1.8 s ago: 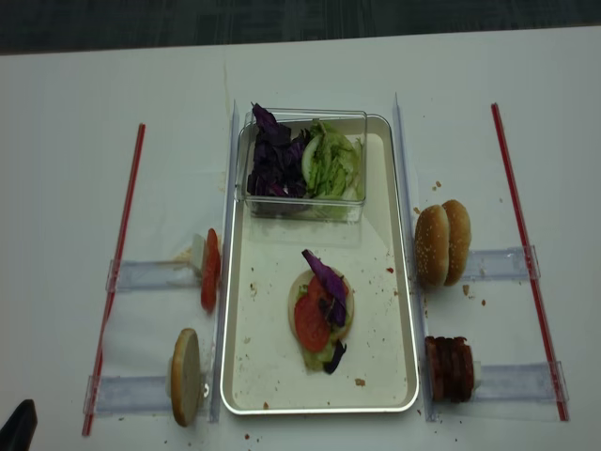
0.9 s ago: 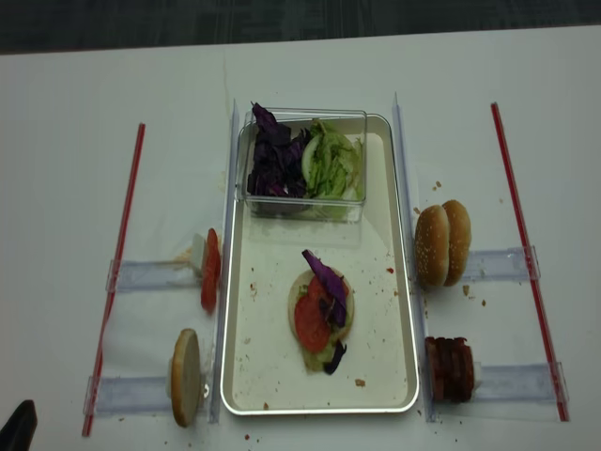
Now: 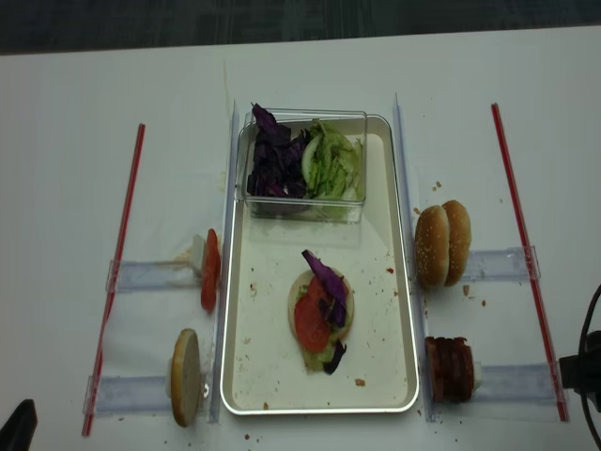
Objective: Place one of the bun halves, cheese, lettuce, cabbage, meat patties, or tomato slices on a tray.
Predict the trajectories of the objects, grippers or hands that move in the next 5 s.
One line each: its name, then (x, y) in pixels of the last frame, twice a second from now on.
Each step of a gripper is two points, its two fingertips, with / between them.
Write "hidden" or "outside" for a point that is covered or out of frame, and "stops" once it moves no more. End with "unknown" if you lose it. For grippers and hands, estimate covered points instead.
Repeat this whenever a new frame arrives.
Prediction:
right gripper: outside outside (561, 333)/(598, 338) (540, 251)/(588, 249) (531, 219)/(577, 216) (479, 230)/(523, 224) (435, 244)/(478, 234) (424, 244)/(464, 235) (423, 246)/(458, 238) (424, 251)/(454, 243) (423, 252)/(449, 244)

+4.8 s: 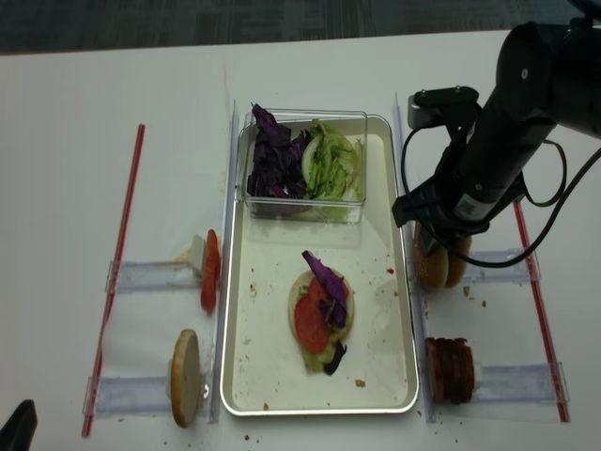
sesame bun top: (432, 247) (425, 242) (418, 238) (411, 233) (356, 214) (319, 212) (320, 242) (320, 272) (319, 291) (319, 301) (329, 318)
right gripper: (425, 254)/(452, 246) (419, 248)/(446, 240) (413, 243)/(439, 234) (407, 238)/(433, 229) (356, 213)/(381, 211) (323, 207)/(346, 210) (324, 236)/(346, 238) (325, 264)/(346, 267) (322, 284)/(345, 286) (323, 294)/(345, 296) (317, 296)/(360, 309)

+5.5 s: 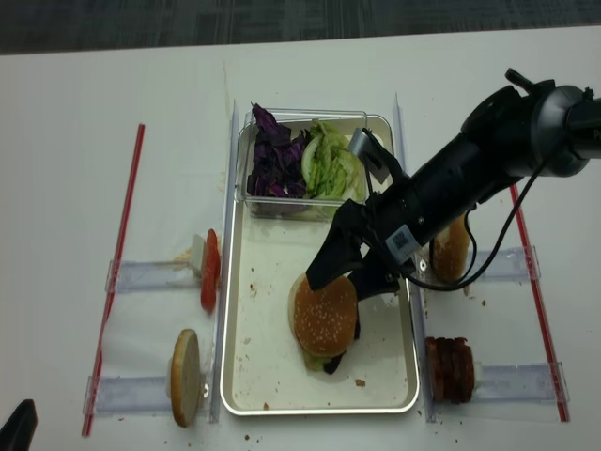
sesame bun top: (325, 315) (324, 305) stops
right gripper: (311, 286)/(353, 300) (312, 267)/(350, 276) (316, 256)/(352, 263) (315, 232)/(351, 235) (316, 176)/(353, 173) (373, 150)/(411, 135) (450, 134)/(496, 127) (499, 129)/(550, 127) (510, 156)/(562, 154) (515, 184)/(567, 184) outside

